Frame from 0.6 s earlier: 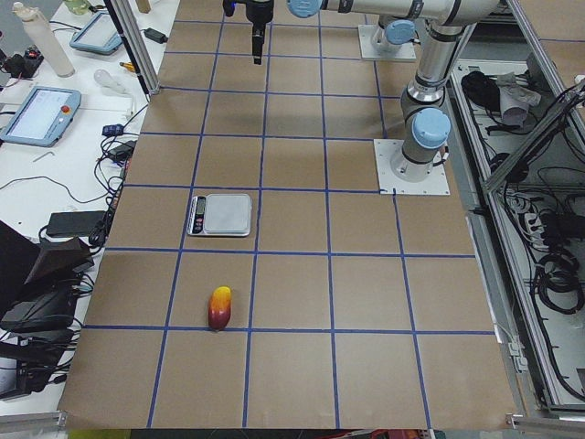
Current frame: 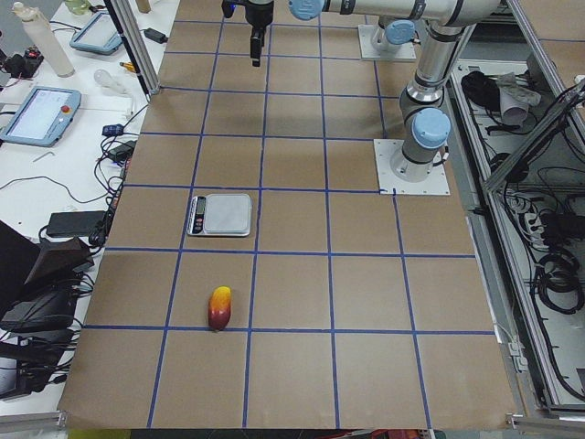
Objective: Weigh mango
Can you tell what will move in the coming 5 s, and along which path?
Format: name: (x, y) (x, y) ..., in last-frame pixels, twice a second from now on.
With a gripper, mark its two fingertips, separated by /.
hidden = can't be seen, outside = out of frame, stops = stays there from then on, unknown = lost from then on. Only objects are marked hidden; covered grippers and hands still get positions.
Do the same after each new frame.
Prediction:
black robot gripper: (256, 67)/(261, 48) (258, 92)/(269, 72) (261, 117)/(278, 96) (255, 158)/(278, 139) (248, 204)/(277, 187) (240, 249)/(275, 234) (225, 271)/(260, 260) (209, 292)/(245, 287) (199, 309)/(234, 307) (201, 313)/(235, 310) (204, 316)/(233, 313)

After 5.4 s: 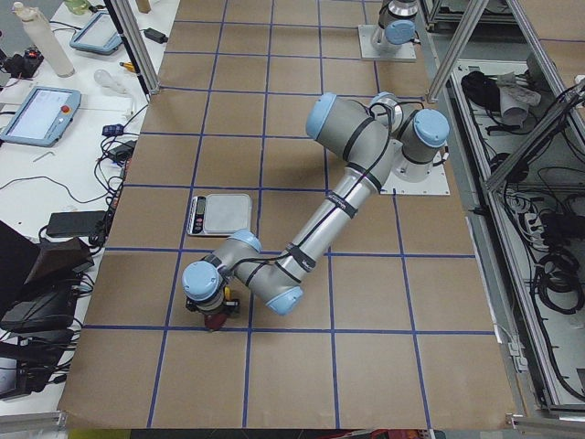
red-yellow mango: (218, 308) (218, 282) (217, 256) (216, 230) (218, 222) (221, 215) stops
black robot gripper: (207, 316)/(229, 314) (205, 289)/(229, 287) (204, 263)/(228, 261) (203, 237)/(228, 235) (205, 228)/(230, 226) (208, 220)/(232, 218) (209, 211)/(235, 209) (209, 200)/(239, 198) (216, 183)/(248, 179) (239, 148)/(270, 138) (252, 120)/(275, 107)

